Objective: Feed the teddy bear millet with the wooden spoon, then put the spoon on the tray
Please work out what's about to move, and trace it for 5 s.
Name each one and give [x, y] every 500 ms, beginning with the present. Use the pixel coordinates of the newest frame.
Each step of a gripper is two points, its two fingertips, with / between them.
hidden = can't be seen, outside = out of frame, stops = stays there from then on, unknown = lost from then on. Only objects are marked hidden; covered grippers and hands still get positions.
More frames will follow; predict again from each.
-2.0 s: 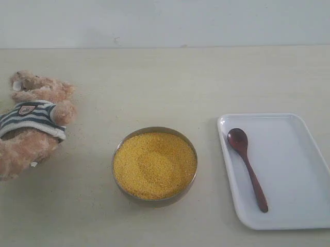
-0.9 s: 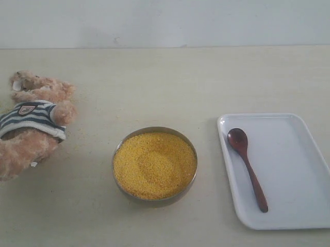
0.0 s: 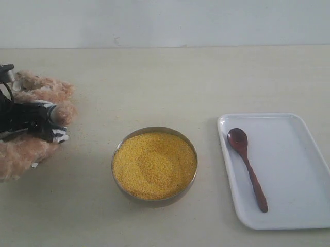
teddy bear in striped sweater: [33, 125] [33, 123] [48, 109] [53, 97] [44, 87] [44, 88] [44, 89] [44, 90] [44, 90] [48, 111] [45, 122]
dark wooden spoon: [249, 168] [249, 168] [249, 168] [249, 168] [249, 168] [249, 168] [249, 168] [249, 168] [249, 168] [252, 141] [217, 127]
robot's left gripper: [3, 144]/[52, 138] [24, 145]/[46, 145] [45, 126]/[60, 140] [27, 121]/[42, 140] [13, 112]/[30, 133] [13, 116]/[30, 137] [13, 113]/[30, 134] [13, 113]/[30, 133] [13, 113]/[30, 133] [17, 128]/[32, 149] [8, 139]/[20, 162]
robot's right gripper: outside outside outside outside outside outside [268, 172]/[295, 166] [242, 174]/[263, 168] [243, 179]/[262, 173] [254, 154]/[257, 150] [219, 125]/[217, 119]

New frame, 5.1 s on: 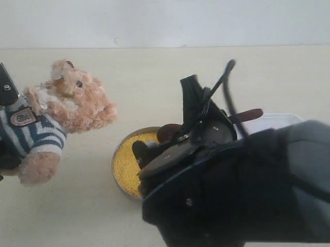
teddy bear in striped sweater: [44, 123] [44, 122] [44, 121] [44, 120] [44, 120] [45, 121] [47, 126] [49, 130] stops
dark wooden spoon: [208, 125] [199, 140] [191, 156] [188, 169] [194, 169] [195, 169] [196, 169] [164, 135] [123, 113] [101, 102] [90, 95]
robot's left gripper: [7, 140]/[19, 163] [7, 137]/[19, 160] [7, 137]/[20, 160] [7, 137]/[20, 160] [7, 137]/[20, 160] [7, 137]/[20, 160] [6, 140]/[19, 163] [10, 141]/[19, 167] [14, 143]/[23, 168] stops
robot's right gripper: [216, 126]/[214, 121] [199, 137]/[195, 133] [195, 159]/[192, 153] [198, 167]/[197, 161] [203, 175]/[204, 169] [205, 174]/[206, 168] [202, 178]/[204, 173] [170, 141]/[173, 136] [115, 106]/[119, 102] [130, 108]/[133, 104] [122, 95]/[123, 90]

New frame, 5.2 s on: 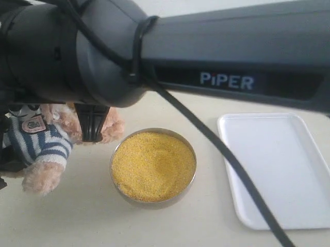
teddy bear in striped sweater: [51, 131] [51, 130] [51, 126] [45, 114] [36, 103] [37, 107] [39, 120] [40, 129] [44, 131] [44, 132] [41, 132]
dark wooden spoon: [85, 93] [83, 92] [125, 74] [212, 84] [279, 160] [271, 165] [265, 168] stops
robot's left gripper: [15, 142]/[24, 166] [16, 139]/[25, 164] [16, 140]/[26, 164] [14, 137]/[33, 154] [14, 130]/[39, 138] [15, 134]/[40, 141] [20, 145]/[45, 151] [27, 152]/[52, 154] [30, 152]/[68, 151] [18, 111]/[59, 110] outside
robot's right gripper: [115, 85]/[115, 79] [109, 82]/[109, 76] [133, 77]/[135, 71] [217, 92]/[222, 89] [279, 165]/[284, 164] [268, 170]/[291, 168] [263, 159]/[298, 157] [269, 144]/[297, 144] [276, 142]/[305, 143] [279, 141]/[301, 142] [325, 91]/[325, 91]

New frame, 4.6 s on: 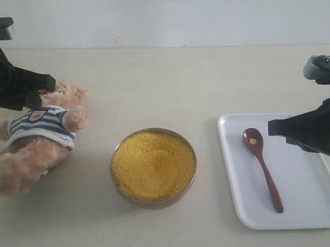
robot's left gripper: [24, 104]/[43, 104] outside outside outside outside outside stops
robot's right gripper: [288, 136]/[294, 137] outside outside outside outside outside outside outside outside outside outside

